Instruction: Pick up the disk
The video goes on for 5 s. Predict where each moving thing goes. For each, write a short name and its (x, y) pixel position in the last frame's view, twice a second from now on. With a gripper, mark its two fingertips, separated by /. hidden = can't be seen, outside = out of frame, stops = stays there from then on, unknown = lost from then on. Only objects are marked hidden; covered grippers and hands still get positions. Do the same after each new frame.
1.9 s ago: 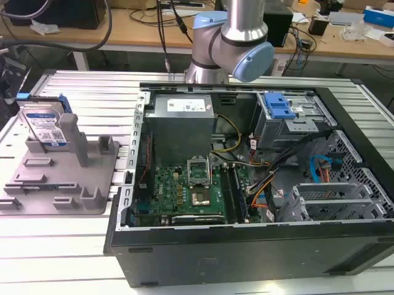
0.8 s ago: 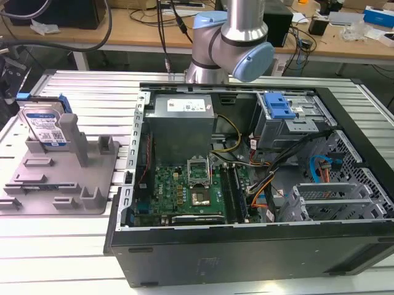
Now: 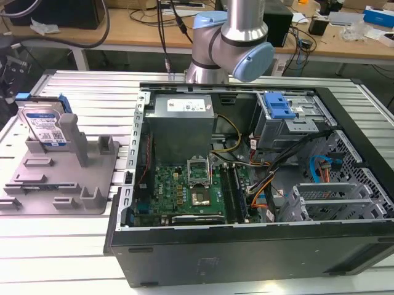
black two-finger gripper: (0, 122)/(14, 114) (0, 122)/(12, 114) (0, 122)/(12, 115) (0, 122)/(12, 114) (0, 122)/(13, 114) (0, 122)/(14, 113) (0, 123)/(17, 111) (0, 123)/(20, 109) stops

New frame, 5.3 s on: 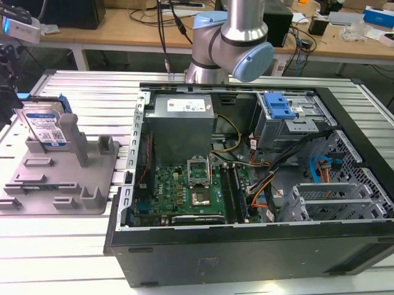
black two-finger gripper: (5, 125)/(19, 108) (7, 121)/(20, 105) (11, 113)/(23, 99) (14, 105)/(26, 91) (12, 100)/(24, 87) (11, 98)/(23, 85) (10, 98)/(22, 84) (11, 99)/(23, 85) (12, 101)/(24, 87) (13, 103)/(25, 88) (15, 105)/(26, 89)

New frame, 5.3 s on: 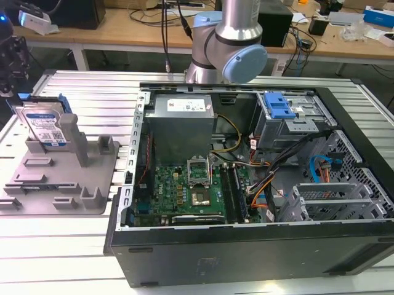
black two-finger gripper: (15, 106)/(26, 90) (16, 107)/(27, 92) (17, 109)/(28, 93) (17, 109)/(28, 94) (18, 110)/(29, 95) (18, 111)/(29, 96) (19, 112)/(30, 97) (19, 113)/(30, 98) (20, 114)/(30, 98) stops

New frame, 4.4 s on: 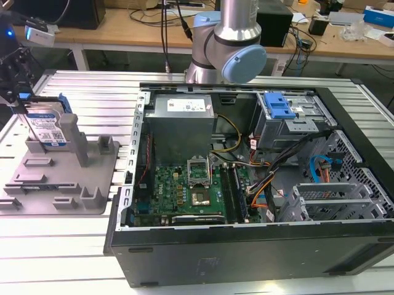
black two-finger gripper: (20, 114)/(31, 99) (21, 116)/(31, 101) (22, 116)/(31, 103) (23, 116)/(29, 107) (24, 116)/(29, 108) (25, 116)/(28, 109) (25, 116)/(28, 109) (25, 116)/(28, 109) (25, 116)/(28, 109) (24, 116)/(28, 109) (21, 109)/(24, 103)

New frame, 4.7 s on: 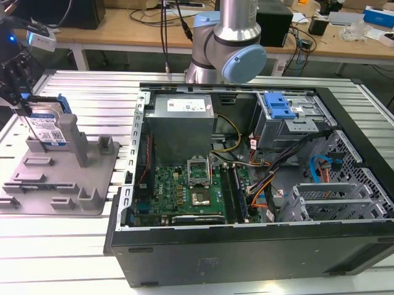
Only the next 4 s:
hard disk in blue caddy: (47, 124) (42, 114) (37, 103) (32, 92) (26, 80) (20, 66) (13, 51) (8, 40) (7, 36)
black two-finger gripper: (24, 116)/(28, 109) (19, 105)/(22, 98) (13, 93)/(17, 87) (9, 79)/(11, 73) (4, 65)/(5, 59) (0, 49)/(0, 43) (0, 30)/(0, 24) (0, 17)/(0, 11) (0, 12)/(0, 6)

